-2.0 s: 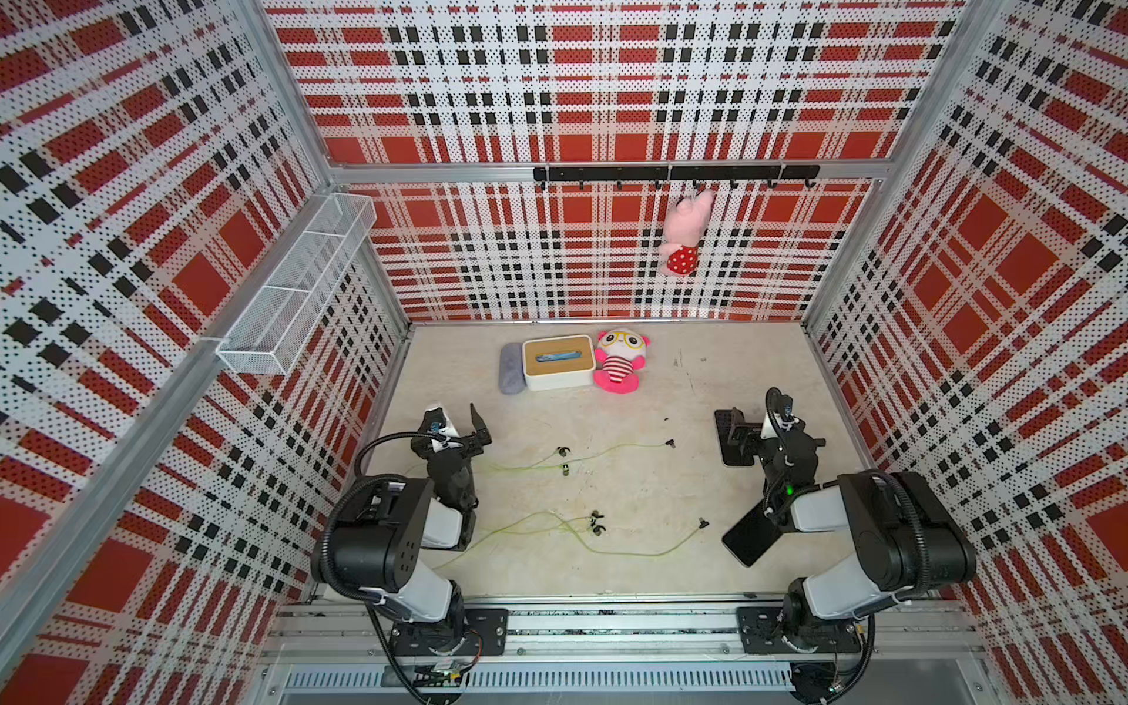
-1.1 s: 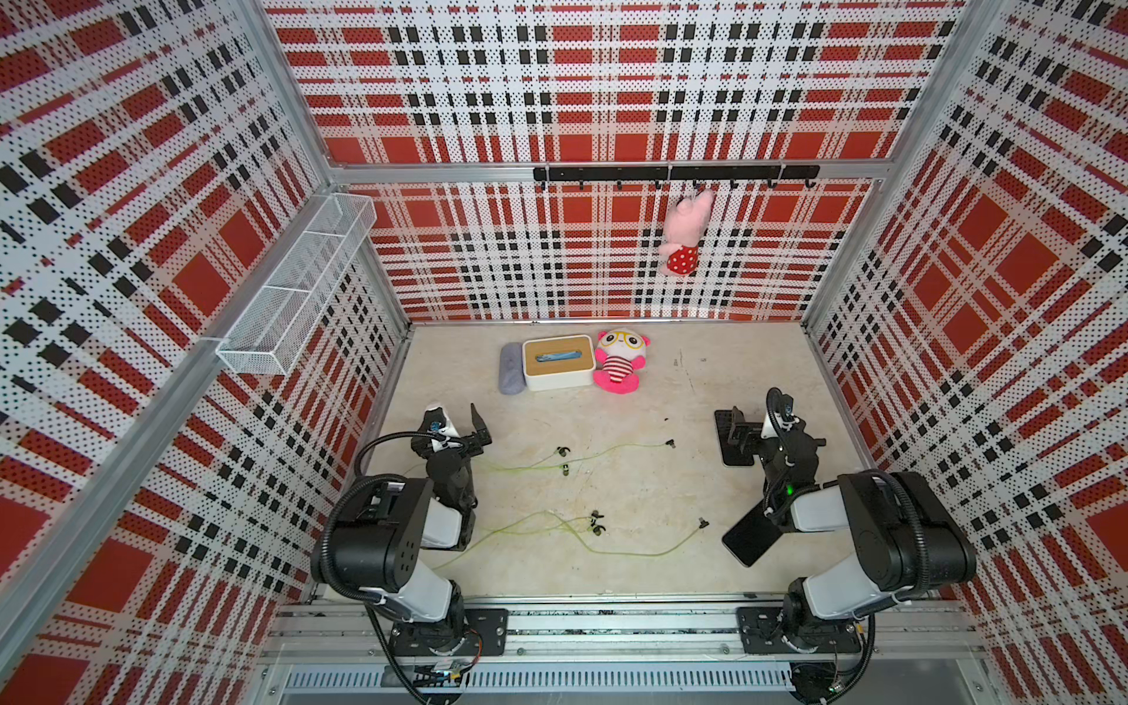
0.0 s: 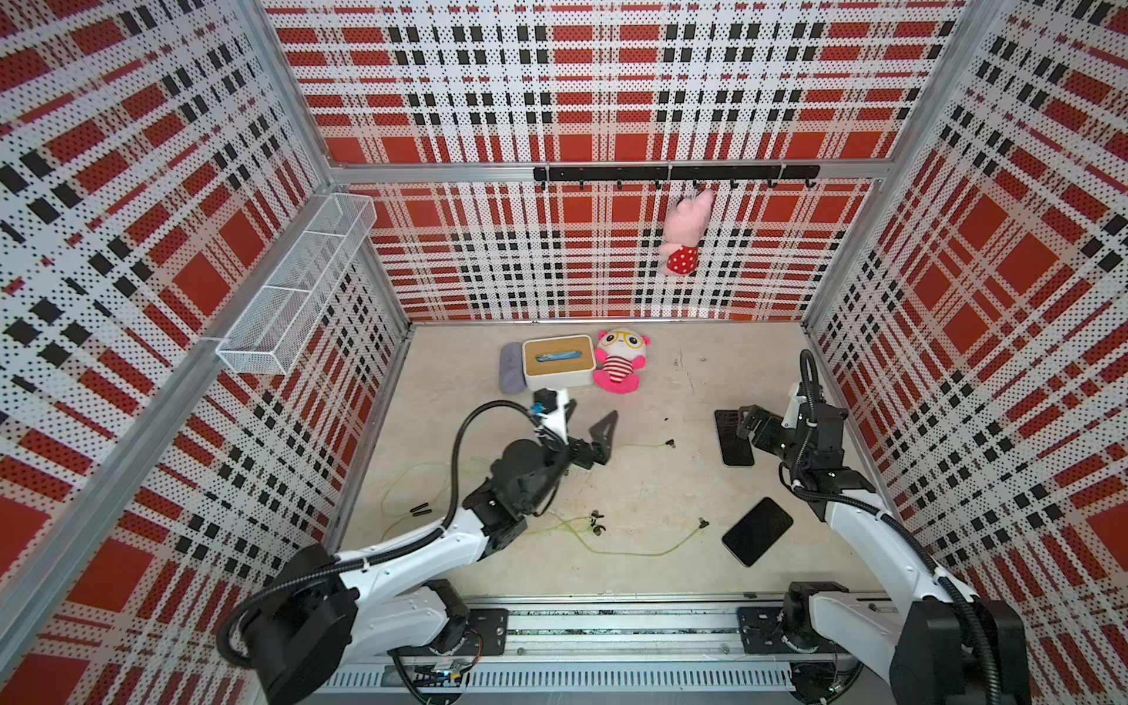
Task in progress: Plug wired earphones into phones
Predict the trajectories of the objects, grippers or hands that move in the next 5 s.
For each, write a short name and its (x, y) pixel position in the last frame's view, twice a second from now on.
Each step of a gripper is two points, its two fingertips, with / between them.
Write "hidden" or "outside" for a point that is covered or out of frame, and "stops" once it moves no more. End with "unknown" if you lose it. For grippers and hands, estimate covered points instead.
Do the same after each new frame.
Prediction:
robot's left gripper: (573, 401)/(613, 412) (716, 514)/(735, 543) (689, 508)/(711, 536) (685, 519)/(700, 540) (695, 531)/(699, 536) (688, 512)/(689, 513) (684, 482)/(697, 495) (692, 525)/(709, 545) (683, 532)/(693, 542) (688, 535)/(689, 536) (686, 507)/(687, 508)
robot's right gripper: (742, 409)/(781, 426) (764, 430)/(802, 457) (771, 434)/(810, 464) (776, 432)/(814, 461) (787, 422)/(827, 451) (781, 411)/(824, 429) (752, 414)/(796, 413) (793, 406)/(845, 422) (797, 408)/(848, 426) (796, 411)/(848, 427) (759, 431)/(808, 417)

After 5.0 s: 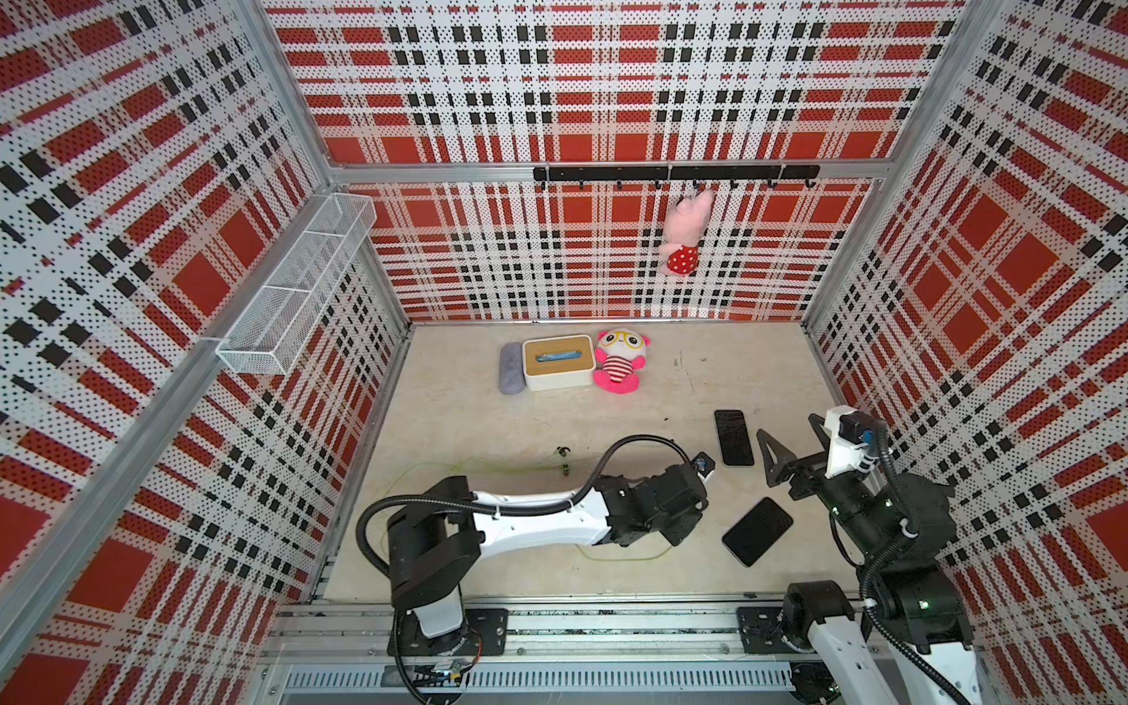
robot's left gripper: (686, 507)/(687, 508) (684, 530)/(698, 546) (674, 534)/(684, 545) (670, 539)/(678, 548) (676, 547)/(677, 548) (669, 541)/(670, 542) (655, 520)/(656, 521) (654, 512)/(665, 522) (675, 507)/(686, 515) stops
robot's right gripper: (759, 431)/(808, 417) (762, 434)/(815, 413) (776, 428)/(832, 415) (776, 433)/(832, 420) (781, 433)/(840, 419) (769, 440)/(828, 411) (748, 452)/(796, 411) (732, 459)/(773, 417) (799, 405)/(864, 396) (810, 409)/(877, 404) (800, 419)/(862, 416)

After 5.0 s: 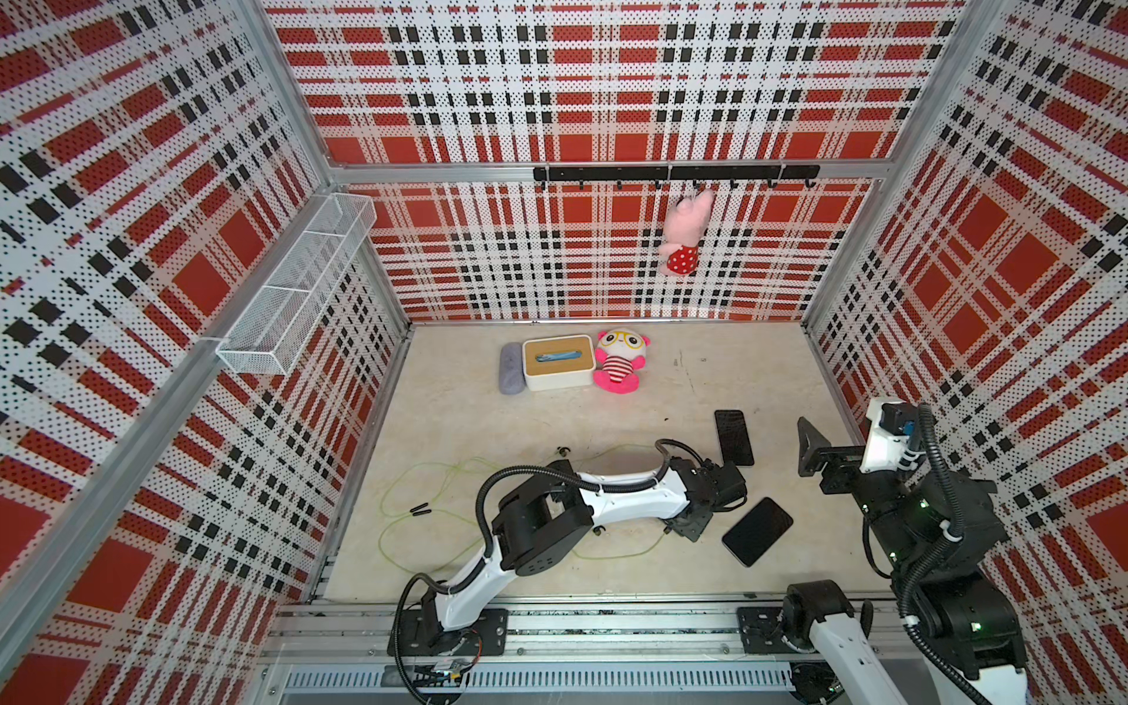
robot's left gripper: (672, 515)/(679, 521) (675, 521)/(676, 522) (672, 518)/(673, 519) (656, 500)/(656, 501) (656, 489)/(672, 498) (655, 514)/(668, 519) (653, 517)/(662, 521) (654, 517)/(655, 518) (659, 501)/(660, 501) (656, 490)/(657, 490) (654, 492)/(655, 493)
robot's right gripper: (800, 419)/(862, 416) (780, 422)/(837, 423) (765, 430)/(821, 419) (729, 442)/(772, 410) (738, 424)/(785, 407) (771, 411)/(823, 414) (769, 414)/(818, 421) (770, 416)/(819, 423) (761, 420)/(812, 421) (727, 447)/(770, 419) (693, 496)/(707, 442)

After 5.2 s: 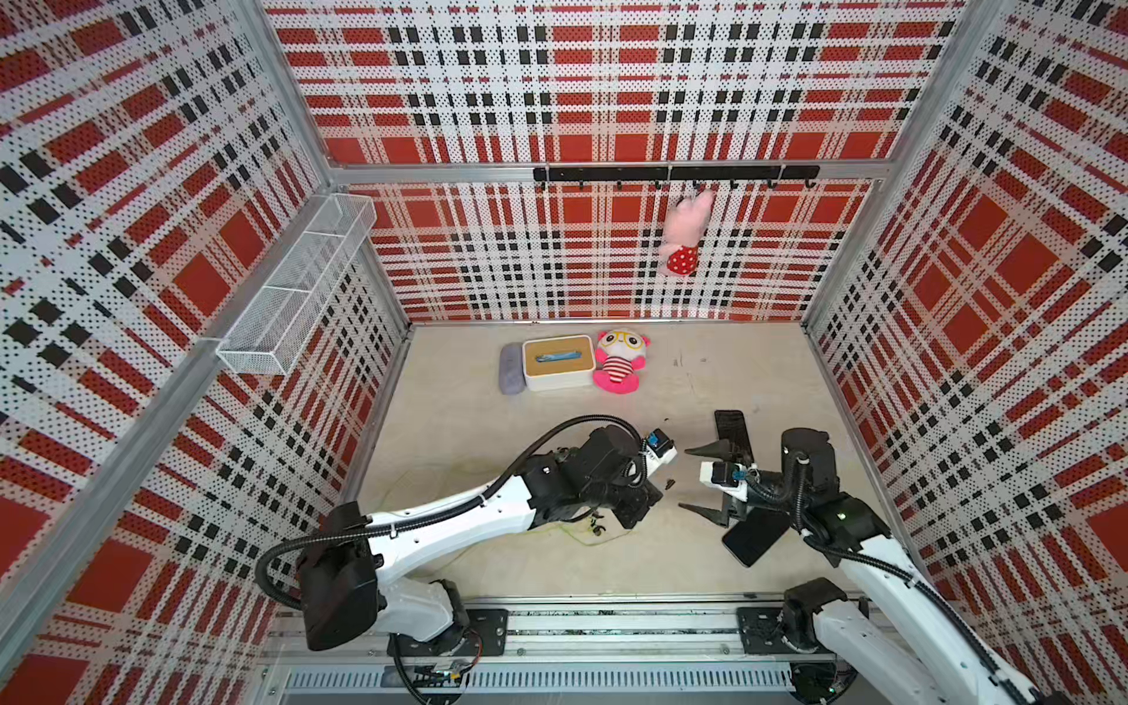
robot's left gripper: (659, 497)/(660, 498) (665, 505)/(666, 506) (654, 496)/(658, 500) (623, 470)/(643, 483) (587, 461)/(607, 467) (576, 460)/(597, 465) (567, 458)/(586, 462) (569, 456)/(592, 460) (609, 417)/(641, 422) (637, 411)/(667, 416) (640, 413)/(656, 414)
robot's right gripper: (681, 503)/(687, 452) (670, 499)/(669, 464) (676, 489)/(683, 456) (667, 476)/(684, 483) (654, 525)/(669, 546) (662, 522)/(671, 539) (662, 520)/(664, 525) (670, 508)/(671, 509) (659, 465)/(660, 465) (648, 455)/(649, 455) (647, 452)/(649, 452)

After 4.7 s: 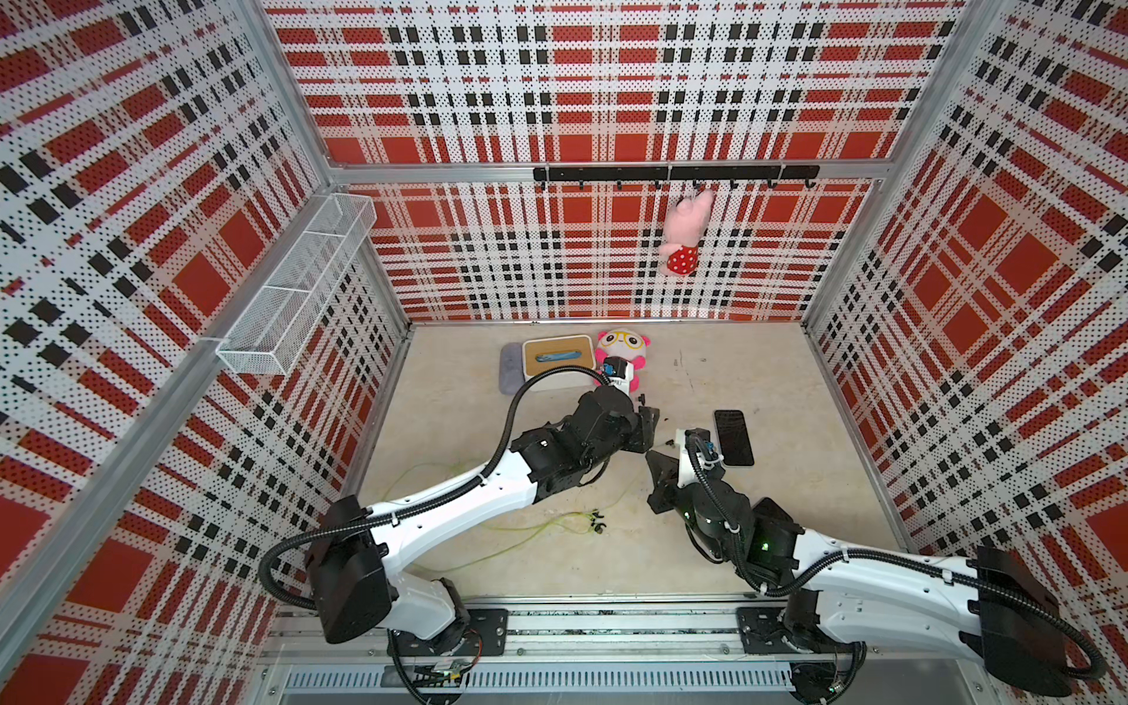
robot's left gripper: (632, 410)/(658, 413) (651, 414)/(653, 414) (635, 405)/(636, 405) (651, 422)/(652, 424) (659, 460)/(660, 462) (660, 473)/(660, 474) (659, 471)/(660, 473) (655, 464)/(655, 466) (652, 448)/(659, 473) (636, 444)/(647, 477) (655, 450)/(659, 467)
robot's right gripper: (648, 454)/(650, 454) (648, 452)/(649, 452) (630, 462)/(674, 435) (657, 464)/(684, 419) (692, 434)/(702, 400) (673, 447)/(671, 424) (672, 451)/(671, 437) (672, 454)/(671, 449) (669, 456)/(669, 454) (660, 456)/(660, 453) (656, 464)/(656, 461)

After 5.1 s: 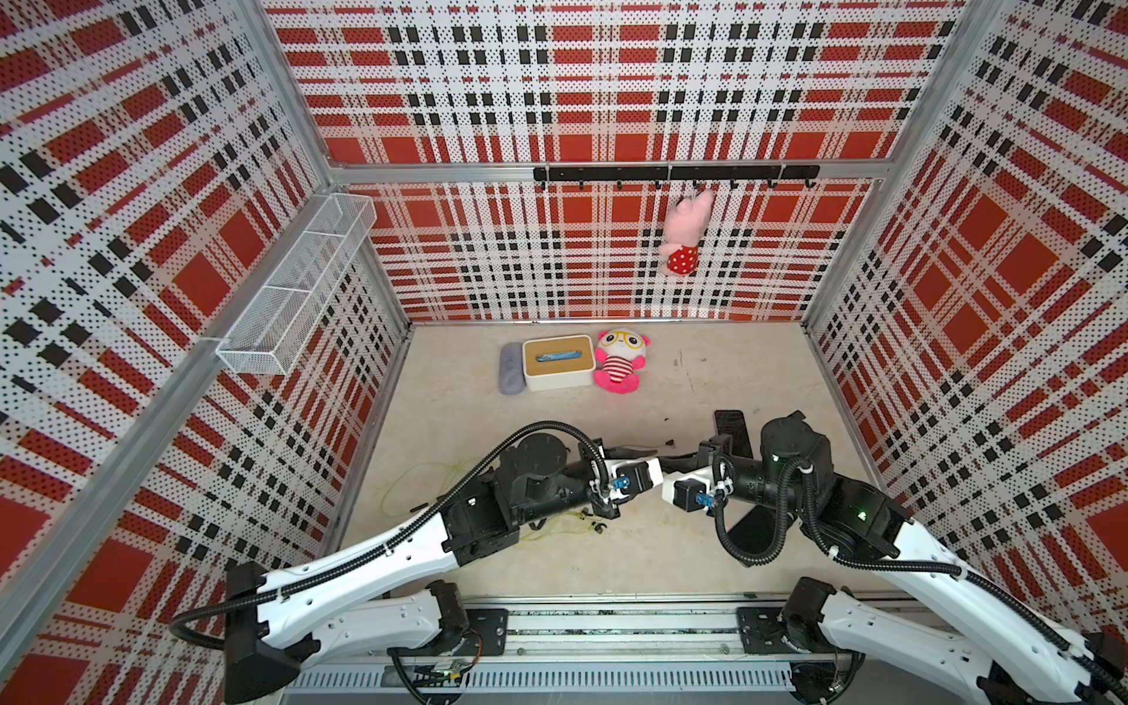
black smartphone: (758, 531) (758, 531) (758, 531) (758, 531) (758, 531) (757, 529) (754, 525) (752, 522) (751, 520) (745, 506) (732, 483)
robot's left gripper: (655, 450)/(659, 468) (654, 459)/(657, 469) (657, 459)/(659, 465) (625, 461)/(627, 464) (642, 472)/(643, 473) (640, 471)/(641, 472) (638, 469)/(639, 470) (642, 470)/(644, 471) (644, 471)/(645, 473) (644, 466)/(647, 468) (668, 458)/(671, 459)
robot's right gripper: (656, 463)/(656, 460) (655, 464)/(655, 461) (657, 484)/(661, 435) (706, 514)/(702, 458) (745, 556)/(722, 507) (759, 554)/(733, 508) (733, 541)/(712, 495) (744, 541)/(730, 495) (756, 538)/(744, 494) (752, 527)/(743, 492) (723, 496)/(728, 458)

